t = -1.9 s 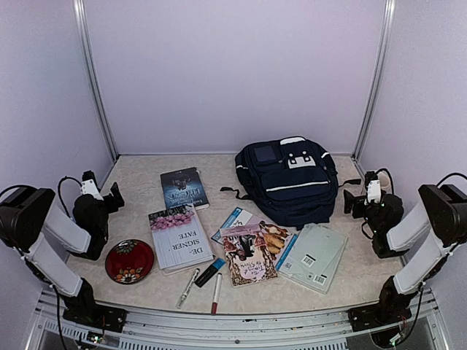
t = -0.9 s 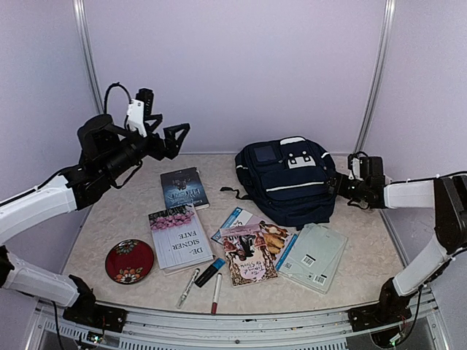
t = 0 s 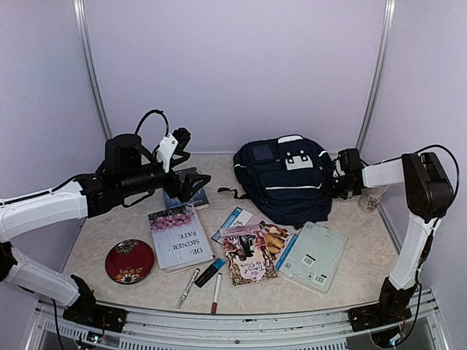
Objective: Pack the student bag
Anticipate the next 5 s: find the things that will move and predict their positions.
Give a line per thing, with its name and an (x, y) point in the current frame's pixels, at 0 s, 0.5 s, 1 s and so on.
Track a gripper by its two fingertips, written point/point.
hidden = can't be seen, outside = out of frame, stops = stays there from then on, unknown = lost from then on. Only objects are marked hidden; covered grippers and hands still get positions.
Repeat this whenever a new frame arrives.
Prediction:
navy backpack: (285, 179) (285, 169) (250, 140) (227, 187) (222, 190) (214, 185) (204, 161) (206, 167) (216, 169) (233, 174) (269, 186)
robot's left gripper: (190, 157)/(209, 179) (186, 152)/(206, 174) (176, 141)/(193, 162) (177, 111)/(191, 143) (199, 117)/(206, 145) (189, 130)/(189, 130) (160, 115)/(160, 115) (156, 125)/(156, 125) (160, 134)/(160, 134) (187, 202)/(187, 202) (211, 209)/(195, 266)
robot's right gripper: (321, 190)/(322, 190) (314, 149)/(316, 150) (273, 112)/(275, 111) (266, 159)/(267, 155) (264, 161)/(264, 156) (262, 155)/(267, 134) (280, 121)/(290, 88) (297, 166)/(300, 145) (289, 164)/(290, 160) (292, 95)/(292, 94) (283, 95)/(283, 94)

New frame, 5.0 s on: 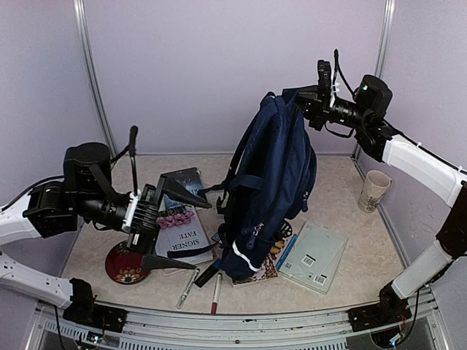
navy backpack: (269, 186) (269, 187) (270, 190) (268, 193) (267, 194) (268, 192) (272, 194) (257, 165) (250, 151) (252, 153) (254, 155)
robot's left gripper: (211, 209)/(195, 266) (231, 192)/(243, 228) (256, 201)/(261, 213) (245, 186)/(249, 194) (220, 240)/(229, 279) (229, 244)/(236, 257) (225, 232)/(226, 233) (219, 193)/(220, 193) (222, 185)/(223, 185) (226, 188)/(227, 188) (226, 189)/(227, 189)
robot's right gripper: (283, 95)/(283, 94) (274, 98)/(274, 97) (273, 102)/(274, 101) (285, 113)/(285, 111) (285, 113)/(285, 112) (284, 114)/(284, 112) (306, 141)/(328, 128) (327, 130)/(346, 121) (244, 166)/(251, 160) (236, 154)/(243, 151) (238, 158)/(245, 155)

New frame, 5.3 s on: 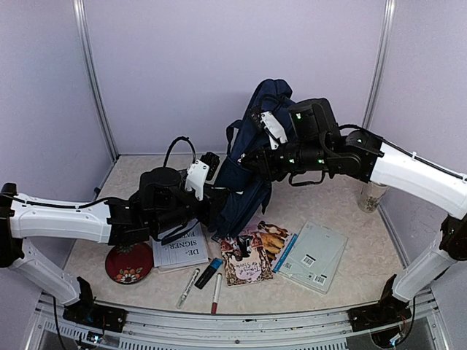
navy backpack: (255, 157) (257, 159) (257, 165) (256, 169) (255, 171) (248, 173) (241, 176) (242, 181) (243, 186) (243, 187) (246, 184)
robot's left gripper: (226, 190)/(227, 190) (223, 190)/(224, 191) (211, 192)/(212, 193) (209, 191)/(210, 192) (209, 191)/(210, 192) (196, 189)/(197, 189) (190, 204)/(191, 204) (191, 205)/(192, 206) (188, 202)/(189, 203) (187, 201)/(188, 202) (194, 195)/(205, 213)
robot's right gripper: (244, 161)/(247, 160) (249, 164)/(251, 162) (276, 146)/(278, 146) (269, 161)/(277, 158) (280, 163)/(283, 162) (294, 148)/(296, 147) (297, 137)/(298, 137) (288, 151)/(289, 151) (290, 165)/(291, 163) (293, 169)/(294, 169) (297, 134)/(298, 133)

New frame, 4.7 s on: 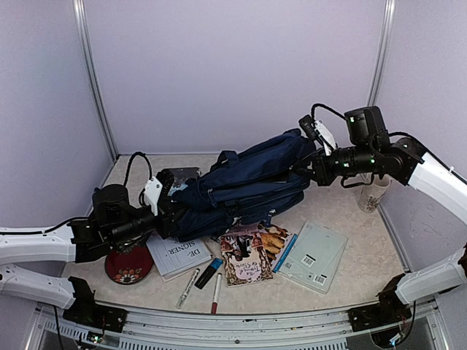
navy backpack: (242, 187) (248, 182) (242, 181) (235, 182) (231, 179) (234, 166) (234, 180) (238, 184) (248, 188) (257, 185) (250, 163)
robot's left gripper: (187, 201)/(188, 202) (200, 182)/(210, 209) (224, 115)/(242, 135) (242, 143)/(243, 144) (214, 147)/(215, 148) (196, 133)/(197, 135) (198, 141)/(209, 152) (202, 64)/(226, 78) (250, 94)/(274, 115) (253, 102)/(271, 118) (248, 105)/(249, 106)
robot's right gripper: (295, 168)/(296, 168) (288, 128)/(288, 128) (265, 127)/(266, 126) (262, 126)/(263, 125) (298, 121)/(299, 120) (302, 95)/(303, 95) (299, 118)/(299, 117) (293, 111)/(293, 111) (290, 112)/(290, 112) (291, 111)/(292, 111) (297, 94)/(298, 94)

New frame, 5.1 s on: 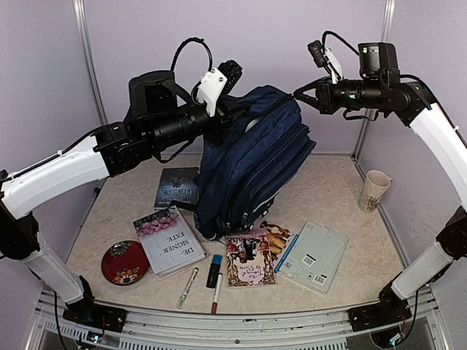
navy backpack: (250, 160) (249, 184) (245, 191) (232, 178) (195, 134) (151, 177) (135, 194) (133, 195) stops
pink illustrated paperback: (250, 257) (249, 257) (244, 253) (240, 251) stops
robot's left gripper: (247, 105)/(248, 106) (227, 131)/(228, 132) (221, 135)/(222, 136) (206, 99)/(207, 100) (158, 46)/(159, 47) (114, 81)/(116, 81) (123, 121)/(124, 121) (119, 129)/(120, 129) (115, 135)/(116, 135) stops
robot's right gripper: (298, 94)/(298, 94) (312, 144)/(312, 144) (305, 155)/(305, 155) (312, 150)/(320, 150) (307, 156)/(315, 154) (278, 197)/(288, 195) (281, 214)/(297, 211) (212, 228)/(224, 228) (210, 248)/(216, 244) (209, 250)/(214, 243) (207, 257)/(212, 248)

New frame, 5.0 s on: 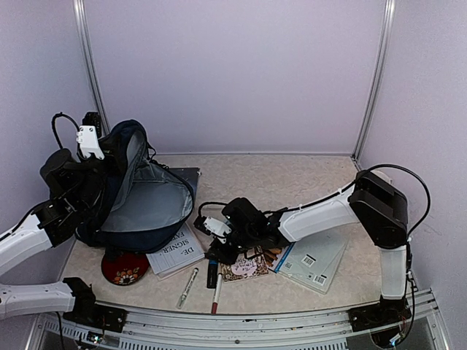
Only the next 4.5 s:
navy backpack: (131, 196) (130, 197) (130, 197) (130, 197) (130, 197) (130, 198) (132, 198) (136, 202) (138, 207) (139, 208)
white Designer Fate book: (169, 241) (167, 239) (167, 238) (166, 238) (163, 237) (161, 236) (193, 236) (227, 229) stops
robot's left gripper: (116, 135)/(117, 135) (116, 136)/(117, 136) (117, 137)/(118, 137) (117, 137)/(118, 137) (117, 137)/(118, 137) (122, 140)/(123, 140) (128, 142)/(129, 142) (146, 148)/(147, 148) (181, 167)/(182, 168) (193, 181)/(194, 181)
robot's right gripper: (207, 257)/(212, 248) (202, 252)/(206, 244) (207, 251)/(209, 244) (205, 251)/(207, 243) (203, 247)/(206, 240) (198, 241)/(198, 240) (231, 225)/(231, 225) (272, 215)/(274, 213) (278, 219)/(291, 216) (259, 235)/(271, 241)

